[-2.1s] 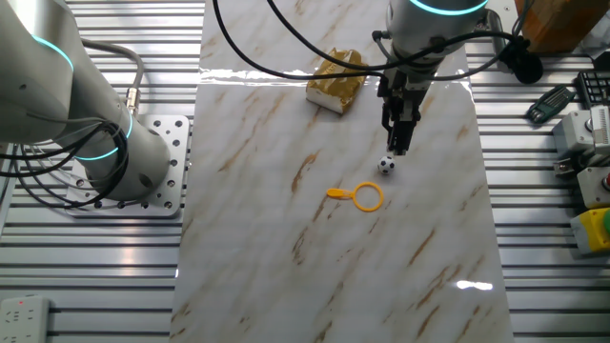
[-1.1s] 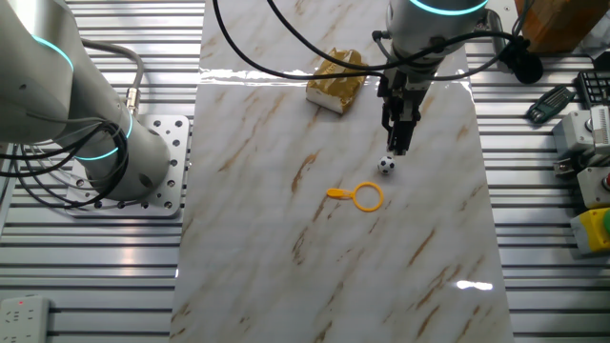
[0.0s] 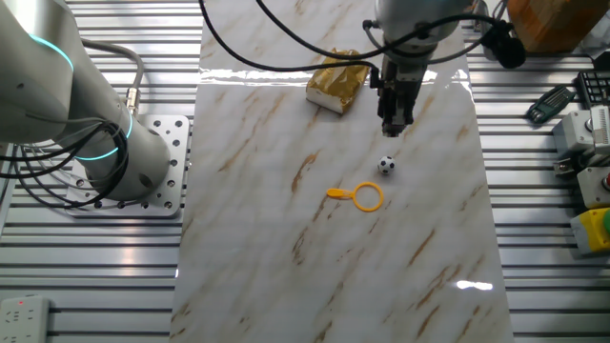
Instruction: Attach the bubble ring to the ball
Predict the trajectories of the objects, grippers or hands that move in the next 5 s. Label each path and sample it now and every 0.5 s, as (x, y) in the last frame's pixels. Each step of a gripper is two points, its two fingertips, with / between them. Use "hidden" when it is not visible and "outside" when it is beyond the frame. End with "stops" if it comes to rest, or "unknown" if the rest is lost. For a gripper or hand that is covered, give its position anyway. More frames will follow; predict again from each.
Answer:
gripper: (388, 114)/(389, 135) (387, 121)/(387, 127) (388, 121)/(388, 128) (388, 121)/(388, 128) (388, 121)/(388, 128) (384, 123)/(384, 129) (365, 133)/(365, 133) (366, 140)/(366, 140) (370, 147)/(370, 147) (369, 154)/(369, 154) (366, 161)/(366, 161)

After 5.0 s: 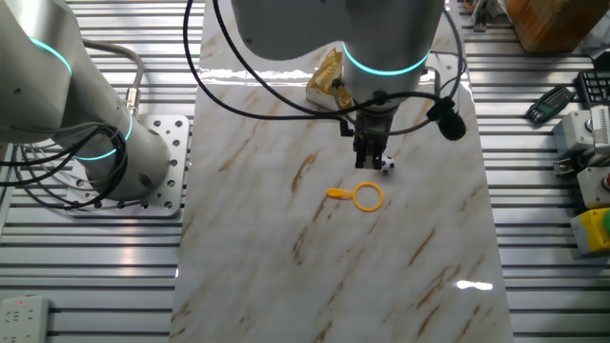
gripper: (365, 162)/(365, 162) (359, 169)/(359, 169) (357, 174)/(357, 174) (354, 180)/(354, 180) (352, 182)/(352, 182) (351, 184)/(351, 184) (345, 185)/(345, 185) (346, 186)/(346, 186) (345, 185)/(344, 188) (345, 184)/(344, 193) (344, 185)/(343, 194)

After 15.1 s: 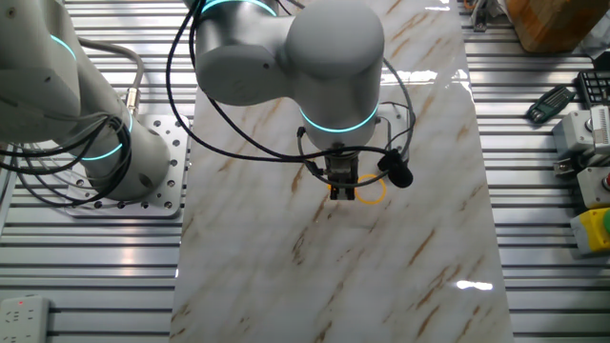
orange bubble ring wand: (359, 189) (366, 184) (368, 178) (371, 173) (374, 169) (376, 164) stops
gripper: (344, 186)/(344, 191) (351, 181)/(351, 186) (354, 176)/(354, 181) (358, 170)/(358, 175) (360, 165)/(360, 170) (361, 161)/(361, 166) stops

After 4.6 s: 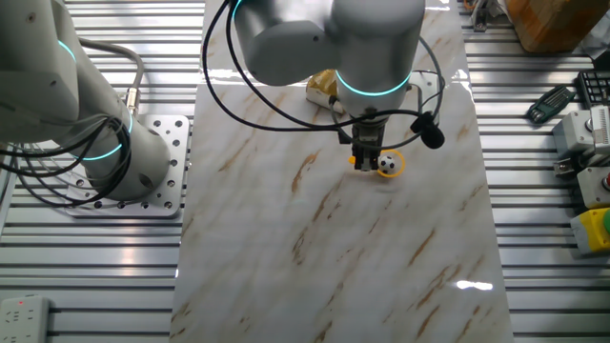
gripper: (365, 160)/(365, 165) (364, 160)/(364, 165) (363, 161)/(363, 166) (364, 161)/(364, 166) (363, 162)/(363, 166) (363, 162)/(363, 166) (364, 162)/(364, 167) (364, 162)/(364, 166) (363, 160)/(364, 168) (365, 158)/(365, 167) (370, 140)/(370, 149)

